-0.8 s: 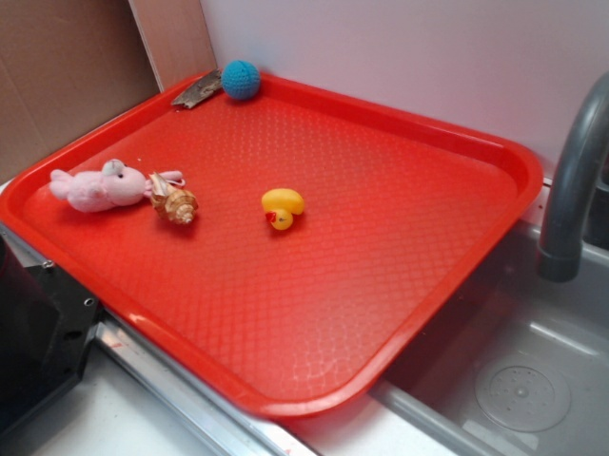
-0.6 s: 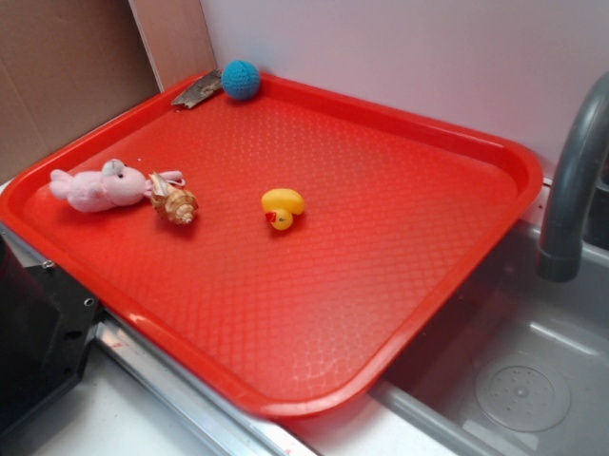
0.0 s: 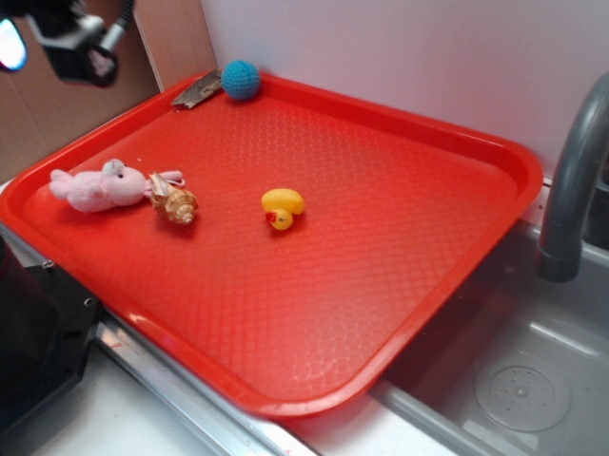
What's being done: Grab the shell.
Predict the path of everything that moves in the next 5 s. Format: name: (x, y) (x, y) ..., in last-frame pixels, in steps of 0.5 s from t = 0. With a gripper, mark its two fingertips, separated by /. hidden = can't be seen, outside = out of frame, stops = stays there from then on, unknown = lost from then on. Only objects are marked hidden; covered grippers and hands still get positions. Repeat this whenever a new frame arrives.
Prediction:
brown spiral seashell: (174, 200) (174, 200) (176, 196) (178, 193) (180, 189) (180, 189) (175, 190) (170, 180) (165, 162) hidden hidden
robot's right gripper: (22, 65)/(96, 76) (112, 163)/(190, 156) (151, 213)/(224, 203) (150, 197)/(200, 193) (162, 122)/(185, 126) (125, 160)/(176, 154) (148, 201)/(217, 188) (163, 208)/(218, 198) (153, 177)/(206, 176) (138, 29)/(178, 39) outside

